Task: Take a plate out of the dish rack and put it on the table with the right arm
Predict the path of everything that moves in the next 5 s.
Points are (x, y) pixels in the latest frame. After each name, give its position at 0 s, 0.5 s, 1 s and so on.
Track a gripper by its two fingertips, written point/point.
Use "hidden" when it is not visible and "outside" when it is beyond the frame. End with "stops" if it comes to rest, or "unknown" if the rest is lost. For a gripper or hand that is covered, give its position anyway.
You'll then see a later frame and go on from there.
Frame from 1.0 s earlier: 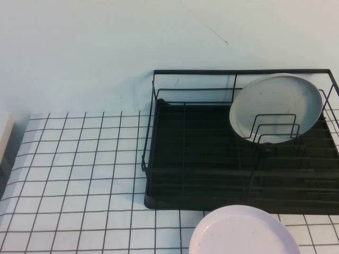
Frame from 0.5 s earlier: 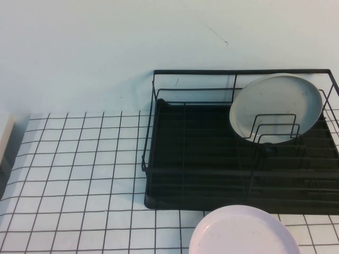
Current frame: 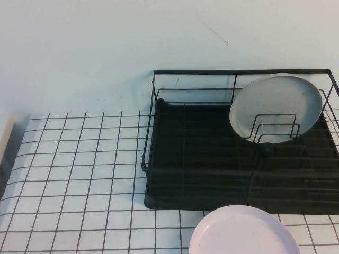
grey plate: (275, 108) (275, 108) (275, 108) (275, 108) (275, 108) (275, 108) (275, 108) (274, 104) (275, 127) (277, 156) (270, 214)
right gripper: outside outside outside outside outside outside (292, 98)/(306, 79) (298, 89)/(304, 83) (312, 115)/(316, 115) (328, 148)/(331, 150) (314, 209)/(316, 213)

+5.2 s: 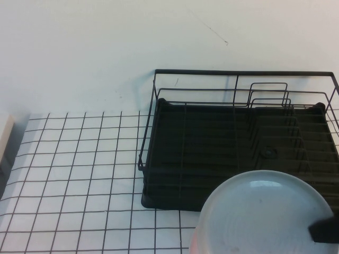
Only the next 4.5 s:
grey plate: (268, 234) (255, 230) (251, 236) (248, 243) (245, 250) stops
right gripper: (309, 230)/(311, 234) (293, 229)/(296, 233) (300, 220)/(304, 225) (308, 211)/(314, 217) (317, 202)/(324, 209) outside outside outside outside outside

